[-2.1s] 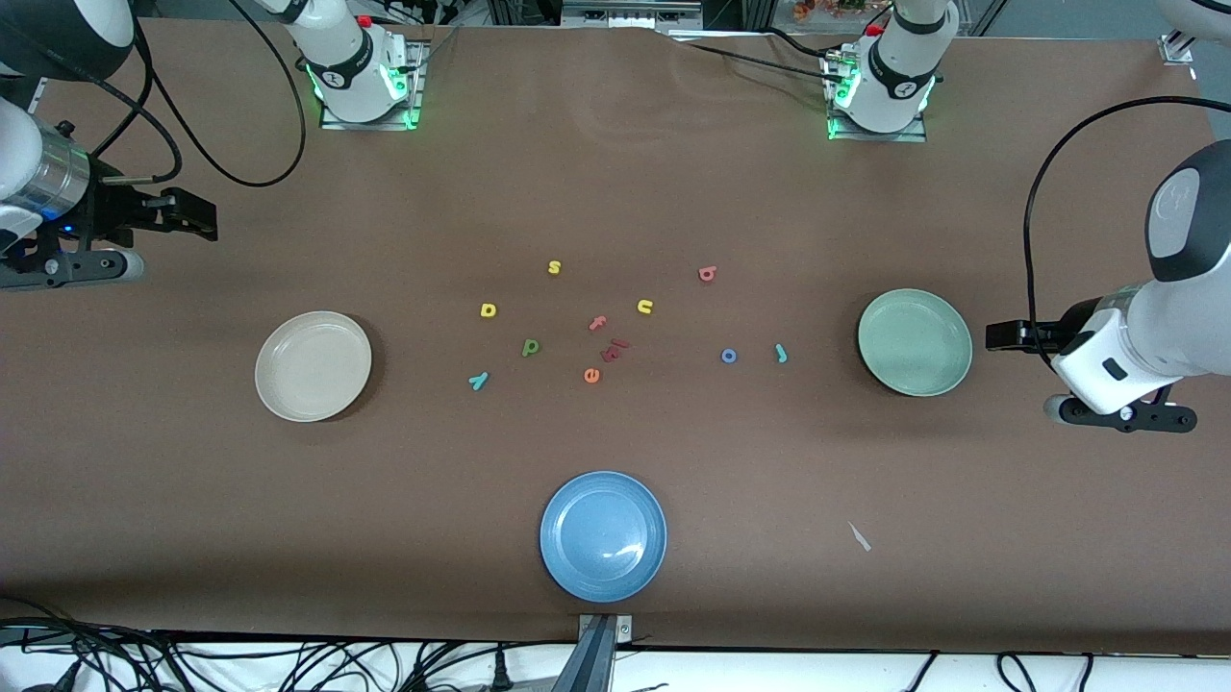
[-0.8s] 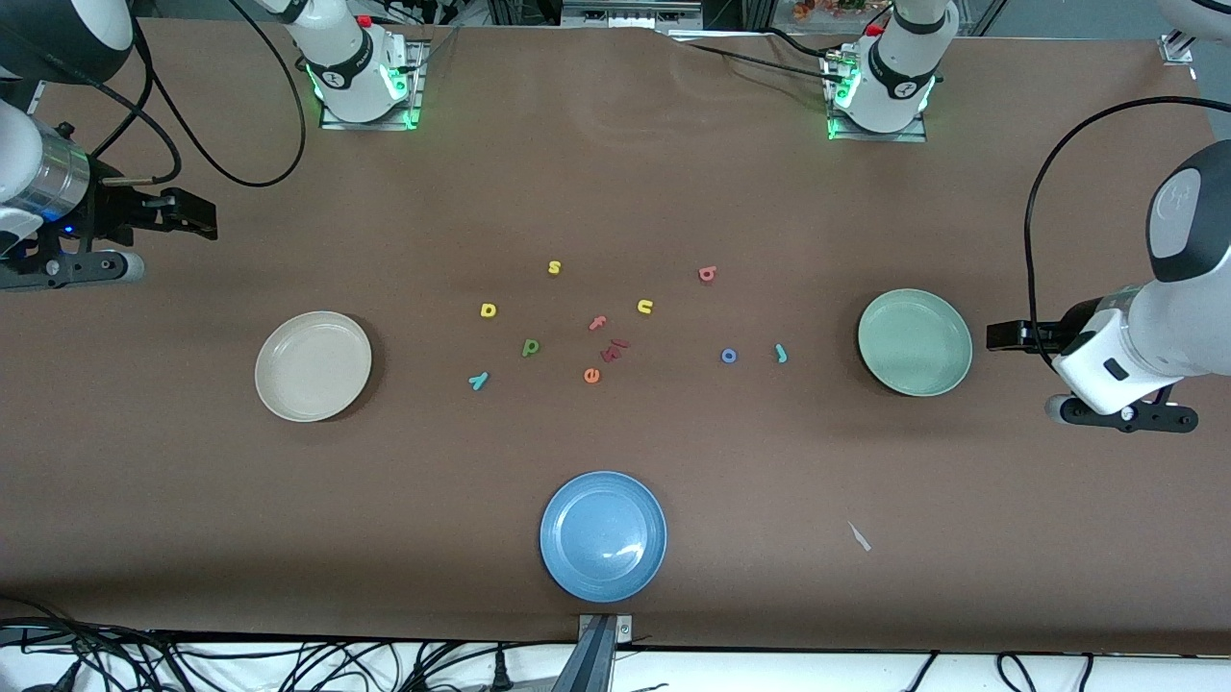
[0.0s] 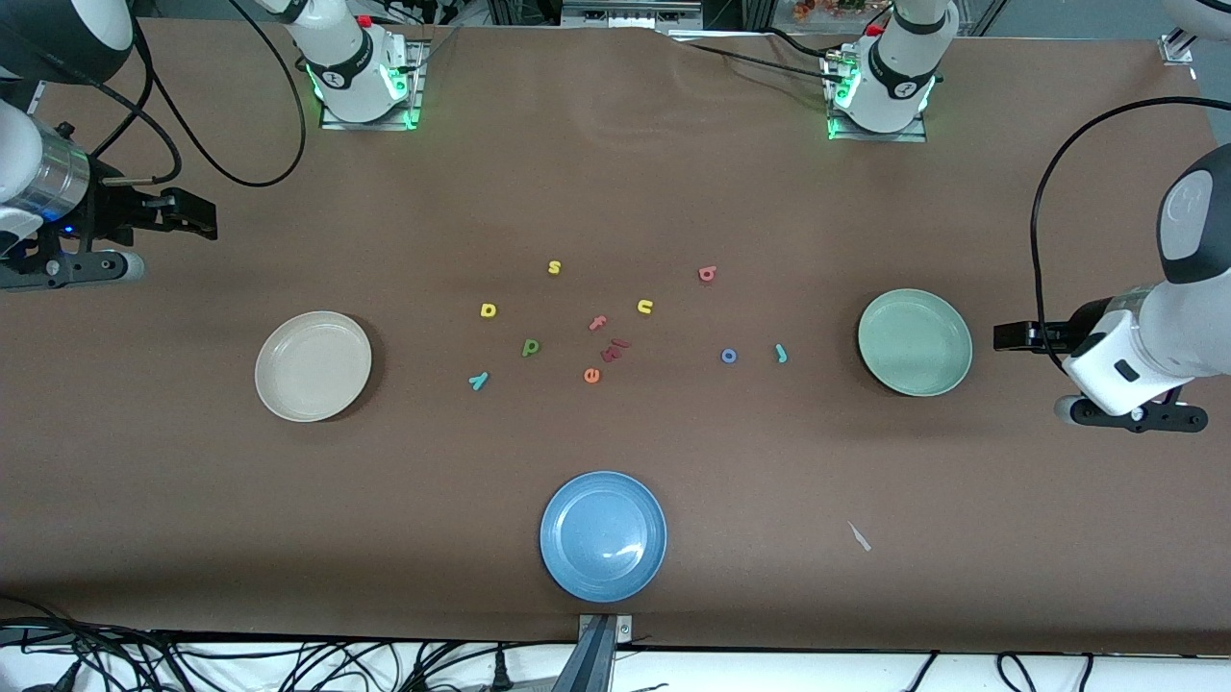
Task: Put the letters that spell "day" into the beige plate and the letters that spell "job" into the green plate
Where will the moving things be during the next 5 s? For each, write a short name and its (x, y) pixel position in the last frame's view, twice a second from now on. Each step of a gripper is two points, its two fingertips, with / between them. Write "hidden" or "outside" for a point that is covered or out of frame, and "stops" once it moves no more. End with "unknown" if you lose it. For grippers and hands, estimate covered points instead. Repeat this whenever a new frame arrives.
robot's left gripper: (999, 341)/(1072, 346) (983, 337)/(1048, 340) (917, 324)/(977, 321) (966, 324)/(1029, 325) (996, 336)/(1064, 342) (997, 335)/(1064, 342) (951, 323)/(1011, 323) (851, 348)/(902, 330) (788, 354)/(828, 331) (768, 343)/(796, 331) (765, 355)/(789, 344)
robot's right gripper: (136, 239)/(212, 233) (136, 239)/(212, 233) (137, 238)/(213, 233) (137, 237)/(213, 232) (137, 237)/(213, 231) (137, 237)/(213, 231) (138, 237)/(214, 231) (166, 240)/(240, 231) (250, 261)/(318, 248) (368, 288)/(428, 287) (437, 305)/(490, 306)

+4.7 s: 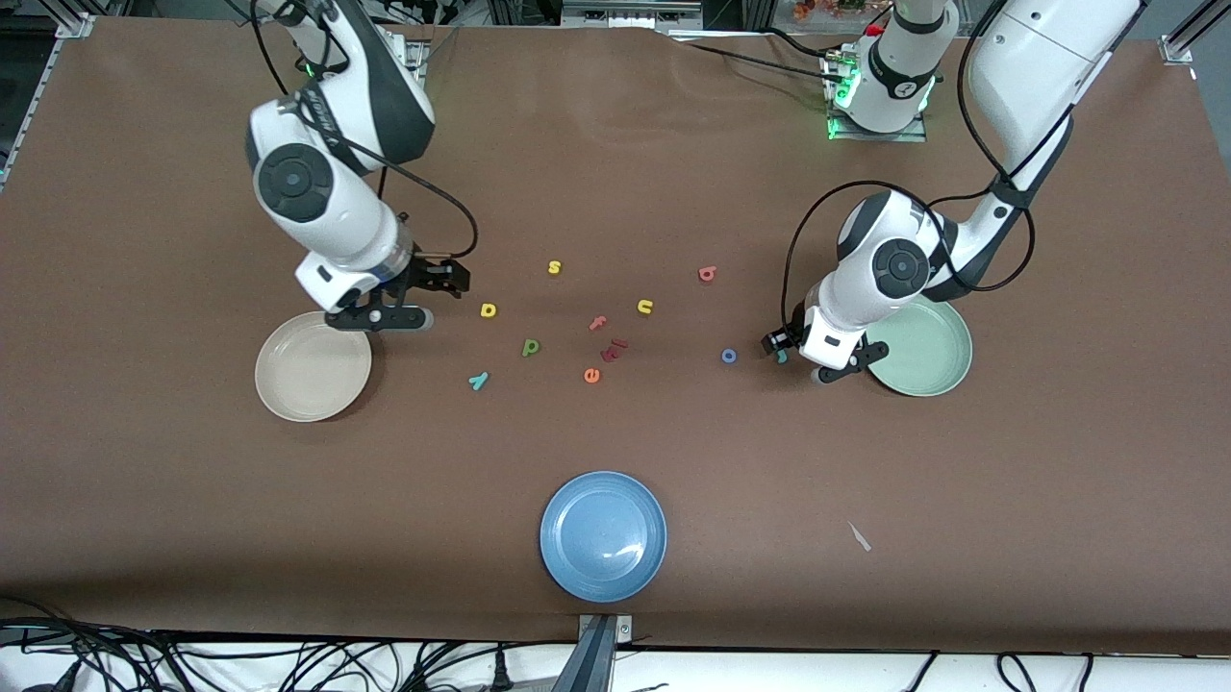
yellow letter a: (489, 309) (489, 309) (489, 309) (489, 309) (489, 309) hidden hidden hidden hidden (333, 365) hidden
teal letter j: (781, 352) hidden hidden hidden hidden hidden hidden (891, 327) hidden hidden hidden
robot's left gripper: (767, 348)/(793, 337) (768, 355)/(791, 345) (778, 356)/(790, 351) (806, 353)/(812, 351) (918, 331)/(926, 331) (896, 328)/(913, 326) (841, 338)/(888, 319) (727, 344)/(767, 326) (718, 367)/(754, 347) (709, 364)/(740, 345) (712, 365)/(735, 351)
robot's right gripper: (397, 293)/(455, 293) (451, 310)/(502, 311) (463, 310)/(511, 313) (466, 309)/(509, 312) (471, 309)/(504, 312) (479, 312)/(494, 313) (459, 319)/(473, 320) (376, 336)/(392, 335) (328, 348)/(343, 344) (309, 359)/(340, 352) (351, 357)/(403, 353)

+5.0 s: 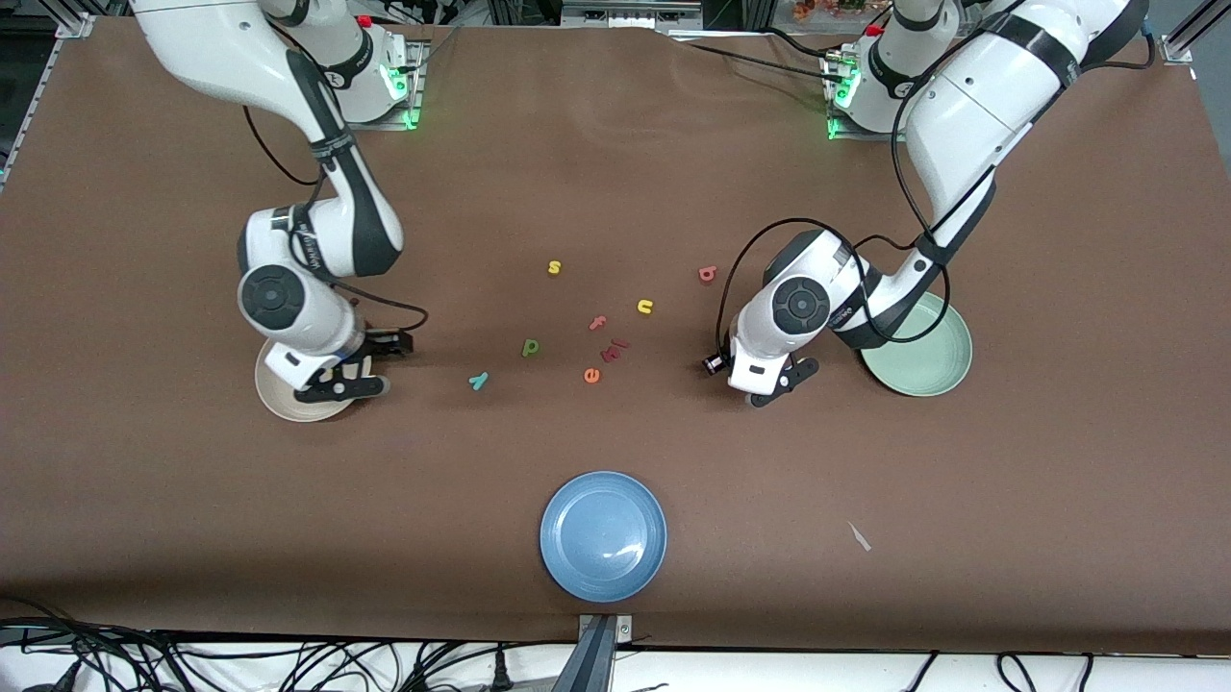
robot's left gripper: (712, 364)/(735, 350) (719, 365)/(730, 358) (797, 359)/(809, 353) (917, 331)/(931, 328) (917, 329)/(930, 327) (893, 334)/(938, 328) (773, 312)/(826, 305) (711, 287)/(759, 282) (693, 278)/(738, 274) (694, 277)/(731, 273) (695, 277)/(719, 274)
robot's right gripper: (346, 358)/(399, 353) (418, 348)/(469, 355) (474, 343)/(522, 357) (496, 338)/(543, 353) (504, 342)/(546, 355) (516, 344)/(549, 355) (524, 347)/(543, 353) (526, 350)/(540, 354) (499, 355)/(513, 358) (426, 361)/(441, 361) (349, 355)/(364, 352)

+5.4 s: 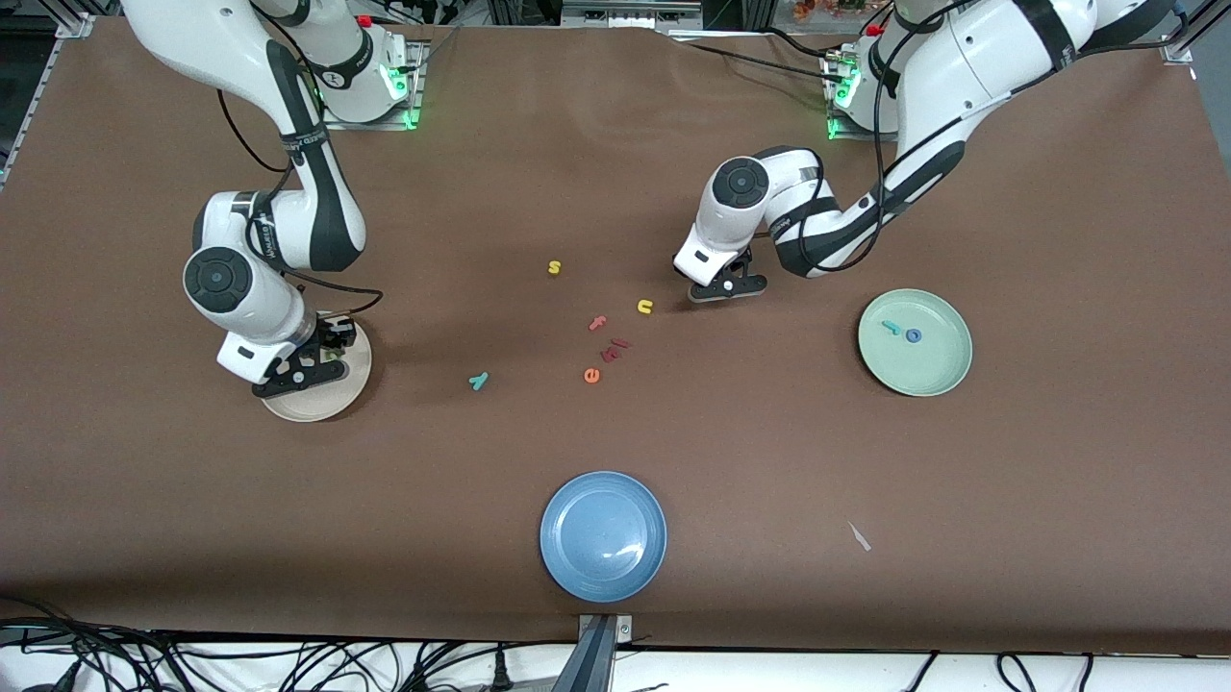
robot's left gripper: (697, 277)/(711, 275) (697, 277)/(711, 275) (715, 300)/(729, 297) (772, 324)/(787, 321) (869, 343)/(884, 340) (931, 343)/(946, 341) (933, 340)/(954, 338) (942, 363)/(997, 358) (972, 383)/(1035, 374) stops
robot's right gripper: (317, 355)/(339, 350) (354, 355)/(407, 351) (435, 356)/(483, 369) (454, 359)/(498, 379) (457, 361)/(497, 379) (461, 368)/(499, 385) (465, 374)/(494, 388) (473, 380)/(487, 387) (475, 382)/(486, 387) (441, 379)/(454, 382) (372, 365)/(386, 365)

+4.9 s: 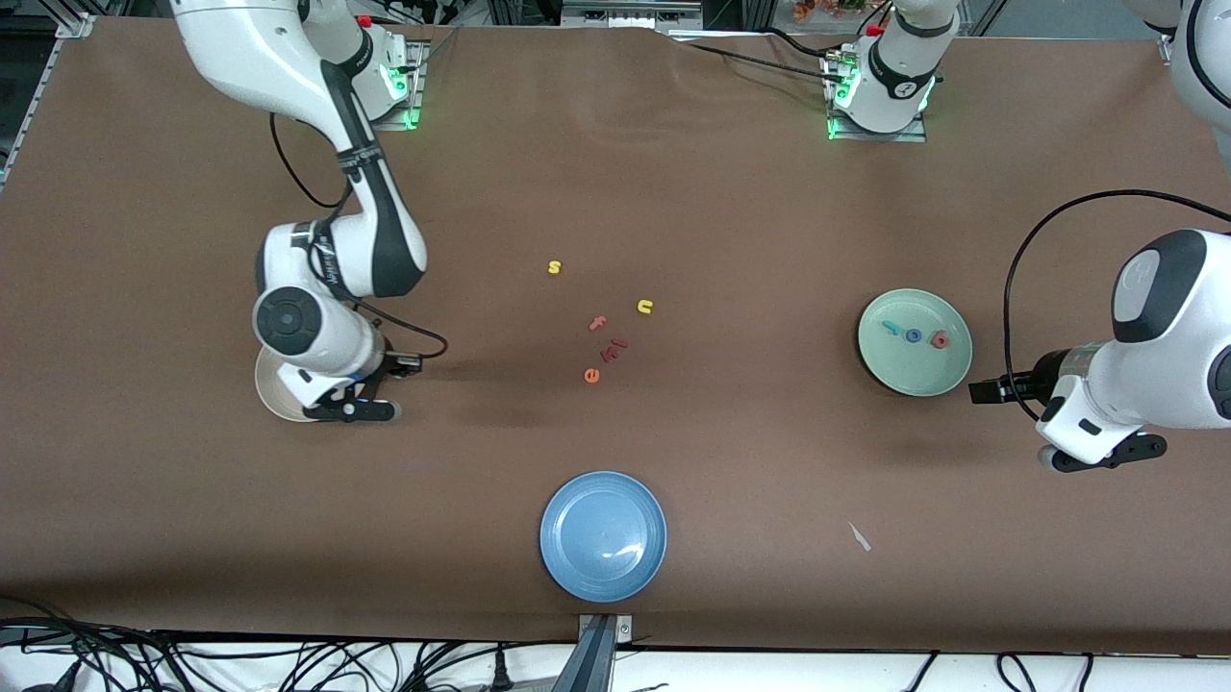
robot's left gripper: (975, 388)/(1038, 377) (967, 389)/(1030, 379) (961, 388)/(1025, 379) (944, 395)/(1006, 383) (928, 383)/(989, 364) (924, 380)/(982, 360) (931, 378)/(991, 360) (939, 375)/(1004, 375) (971, 378)/(1038, 388) (1006, 381)/(1084, 393) (993, 380)/(1068, 392)
robot's right gripper: (386, 369)/(400, 370) (326, 359)/(341, 357) (307, 358)/(355, 350) (332, 332)/(389, 329) (320, 305)/(382, 302) (261, 258)/(330, 253) (170, 228)/(244, 224) (157, 225)/(231, 221) stops

